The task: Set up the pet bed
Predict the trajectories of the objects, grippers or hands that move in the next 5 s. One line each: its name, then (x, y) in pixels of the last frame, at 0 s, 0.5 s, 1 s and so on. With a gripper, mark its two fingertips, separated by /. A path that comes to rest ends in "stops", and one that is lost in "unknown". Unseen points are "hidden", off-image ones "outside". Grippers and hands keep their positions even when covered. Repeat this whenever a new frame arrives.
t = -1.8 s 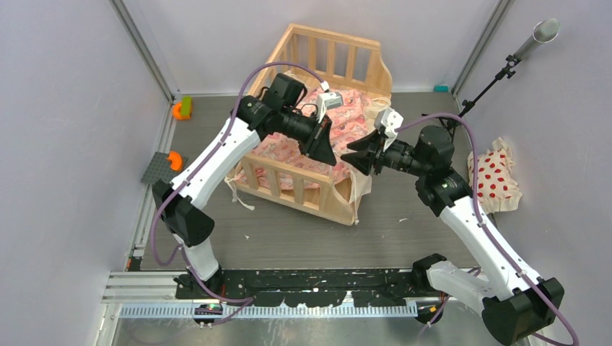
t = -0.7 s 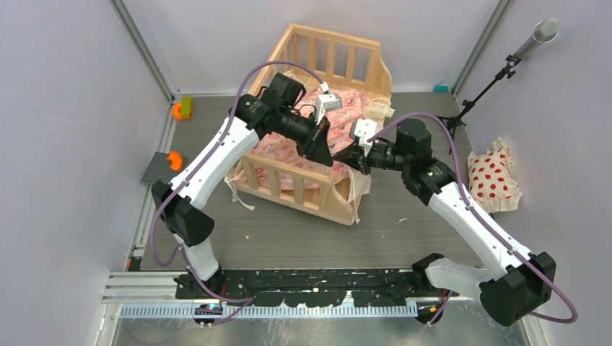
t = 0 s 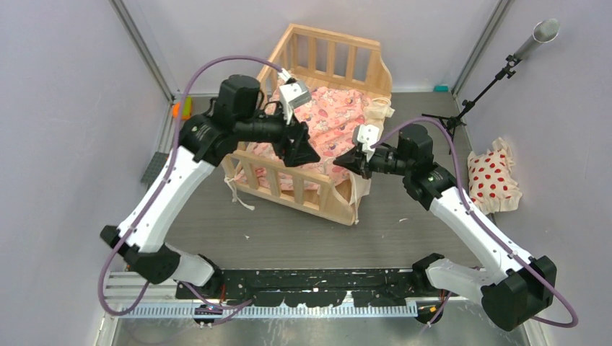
robot's left gripper: (310, 139)/(320, 158) (281, 179)/(294, 197) (285, 184)/(301, 201) (294, 180)/(311, 199) (296, 181)/(313, 199) (303, 180)/(312, 188) (308, 189)/(315, 197) (309, 190)/(315, 197) (304, 183)/(312, 189) (302, 174)/(309, 180) (302, 173)/(308, 179)
robot's right gripper: (334, 161)/(334, 160) (320, 174)/(320, 174) (319, 179)/(319, 179) (319, 183)/(319, 183) (313, 189)/(312, 188) (313, 189)/(313, 189) (326, 188)/(317, 174) (353, 178)/(345, 150) (358, 182)/(351, 154) (363, 173)/(358, 149) (383, 186)/(383, 160)

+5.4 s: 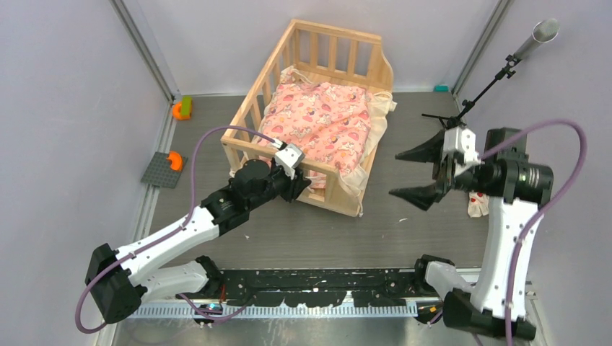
robot's left gripper: (302, 173)/(308, 179) (303, 173)/(309, 178) (302, 172)/(309, 178) (302, 172)/(309, 178) (300, 173)/(307, 178) (292, 172)/(298, 177) (288, 174)/(294, 179) (286, 178)/(299, 189) (283, 196)/(291, 201) (283, 199)/(289, 202) (276, 192)/(283, 195)
robot's right gripper: (391, 187)/(396, 154) (388, 178)/(389, 140) (428, 89)/(467, 71) (409, 137)/(435, 153) (346, 188)/(372, 183) (320, 180)/(337, 171) (309, 176)/(319, 170) (308, 179)/(318, 173) (312, 182)/(324, 175) (332, 177)/(345, 171) (300, 179)/(314, 171)

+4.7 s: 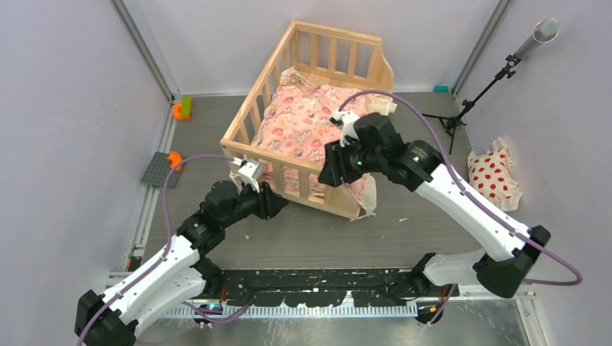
robot's right gripper: (320, 178)/(333, 172) (314, 165)/(334, 150) (352, 161)/(367, 157) (346, 199)/(357, 195) (342, 210)/(352, 202) (341, 204)/(350, 197) (337, 206)/(340, 202) (324, 178)/(325, 177) (312, 177)/(312, 177) (316, 188)/(316, 187) (303, 190)/(303, 189)

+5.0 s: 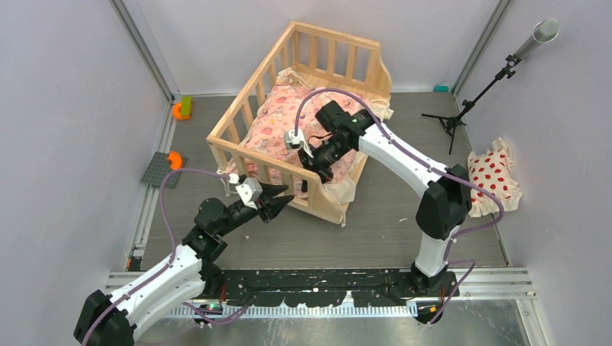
robot's left gripper: (288, 187)/(293, 195) (291, 187)/(298, 198) (293, 187)/(300, 200) (297, 191)/(301, 199) (298, 192)/(302, 196) (297, 191)/(304, 202) (287, 193)/(297, 207) (278, 197)/(286, 206) (278, 196)/(288, 209) (283, 201)/(288, 209) (285, 204)/(288, 207)
robot's right gripper: (303, 190)/(303, 189) (301, 191)/(300, 190) (303, 196)/(302, 195) (302, 197)/(302, 196) (302, 197)/(302, 197) (302, 197)/(302, 196) (294, 201)/(294, 201) (287, 204)/(286, 203) stops

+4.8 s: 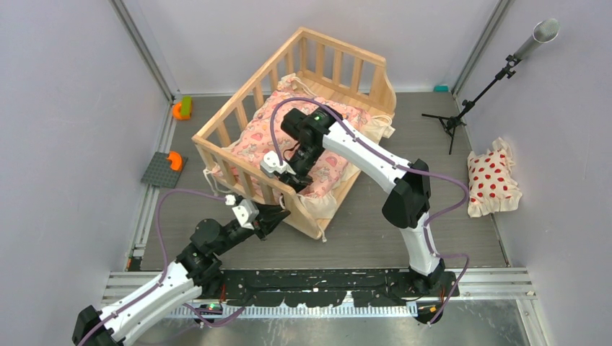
robot's left gripper: (285, 204)/(288, 207) (282, 199)/(288, 207) (282, 200)/(286, 206) (283, 202)/(286, 206) (282, 201)/(286, 206) (280, 201)/(284, 206) (268, 187)/(273, 192) (259, 189)/(269, 198) (248, 192)/(258, 198) (244, 198)/(254, 202) (231, 200)/(243, 203)
robot's right gripper: (282, 205)/(282, 204) (283, 205)/(282, 204) (282, 205)/(282, 204) (282, 205)/(282, 204) (283, 205)/(282, 204) (282, 205)/(281, 205) (275, 211)/(274, 210) (273, 212)/(272, 212) (281, 224)/(281, 224) (265, 209)/(265, 208) (265, 205)/(265, 205)

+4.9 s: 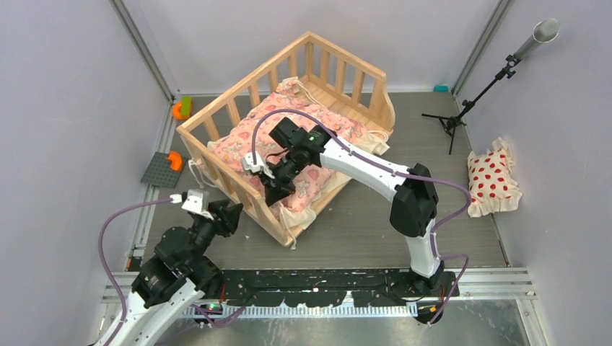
robot's left gripper: (230, 199)/(242, 203) (240, 203)/(253, 209) (241, 203)/(254, 208) (245, 203)/(254, 206) (249, 203)/(250, 204) (260, 208)/(260, 209) (260, 212)/(261, 213) (254, 213)/(255, 213) (249, 223)/(250, 223) (254, 235)/(255, 235) (251, 234)/(262, 233)
robot's right gripper: (266, 205)/(266, 205) (260, 207)/(259, 206) (258, 208)/(258, 207) (258, 208)/(258, 207) (260, 209)/(258, 206) (278, 186)/(283, 173) (303, 235)/(312, 223) (293, 238)/(302, 227) (293, 237)/(295, 234) (295, 234)/(296, 234) (294, 238)/(301, 228)

